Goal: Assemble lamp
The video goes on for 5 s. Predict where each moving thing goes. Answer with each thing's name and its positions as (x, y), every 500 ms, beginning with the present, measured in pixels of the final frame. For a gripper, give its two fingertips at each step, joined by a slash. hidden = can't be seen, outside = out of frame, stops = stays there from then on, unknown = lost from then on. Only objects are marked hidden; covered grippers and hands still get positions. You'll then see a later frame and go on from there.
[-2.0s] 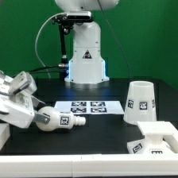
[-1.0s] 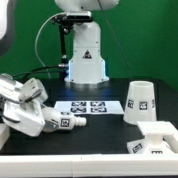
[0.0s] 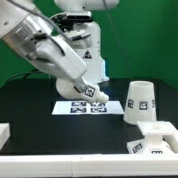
white lamp bulb: (80, 90) (96, 78) (112, 80) (139, 80) (153, 83) (158, 86) (159, 90) (159, 93) (160, 98) (161, 103) (160, 103)
gripper: (70, 85)/(81, 89) (81, 77)/(100, 79) (95, 78)/(118, 77) (132, 75)/(165, 76) (140, 78)/(174, 81) (143, 77)/(176, 81) (145, 82)/outside (144, 86)/(176, 88) (142, 94)/(175, 97) (145, 98)/(176, 100) (143, 98)/outside

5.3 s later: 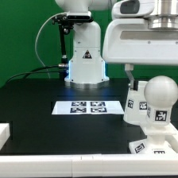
gripper: (139, 89)/outside (138, 88)/outside (142, 93)/outside (144, 93)/(176, 96) (147, 92)/(169, 96) (158, 92)/(165, 96) (147, 95)/(176, 98) (140, 96)/outside (142, 96)/(175, 97) (145, 95)/(171, 99) (158, 94)/(165, 100)

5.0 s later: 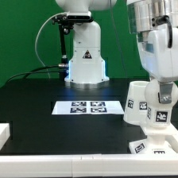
gripper: (158, 94)/(165, 100) (148, 93)/(174, 99) (144, 95)/outside (142, 96)/outside (145, 95)/(176, 97) (154, 94)/(170, 99) (150, 94)/(173, 100) (142, 96)/outside (140, 96)/outside (143, 96)/(175, 97) (143, 95)/(171, 99)

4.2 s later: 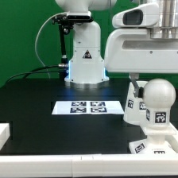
white lamp bulb: (159, 106) (158, 106) (158, 106) (155, 106) (157, 106) (157, 106) (157, 106) (156, 106) (156, 106) (155, 106) (159, 106)
gripper: (142, 96)/(176, 97) (143, 95)/(175, 98) (146, 95)/(169, 100) (150, 95)/(163, 101) (158, 95)/(153, 102) (154, 93)/(162, 101) (149, 93)/(172, 99) (139, 99)/(176, 101) (139, 100)/(172, 101) (141, 98)/(166, 103) (156, 98)/(161, 105)

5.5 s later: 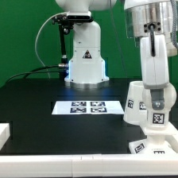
white lamp shade: (140, 103) (140, 103) (140, 103) (140, 103) (140, 103) (140, 103) (140, 103) (141, 104) (141, 104) (139, 92) (137, 70)
gripper: (158, 98)/(159, 106) (165, 72)/(170, 77) (164, 73)/(169, 78) (162, 62)/outside (163, 61)/outside (147, 68)/(163, 71) (146, 71)/(160, 75) (141, 85)/(154, 93) (144, 92)/(152, 98) (145, 89)/(146, 89) (147, 53)/(148, 54)

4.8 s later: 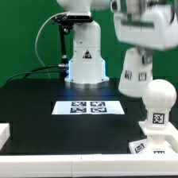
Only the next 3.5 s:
white lamp bulb: (159, 106) (159, 106) (159, 106) (159, 106) (159, 106) (160, 105) (161, 103) hidden
white lamp shade: (137, 74) (138, 65) (139, 56) (147, 47) (160, 47) (166, 59) (163, 81) (154, 101)
white lamp base: (155, 142) (155, 142) (155, 142) (155, 142) (155, 142) (155, 141) (153, 140) (151, 141)
gripper: (145, 67)/(146, 67) (146, 55)/(147, 55) (155, 33)/(156, 33) (159, 32)/(161, 32) outside outside outside outside

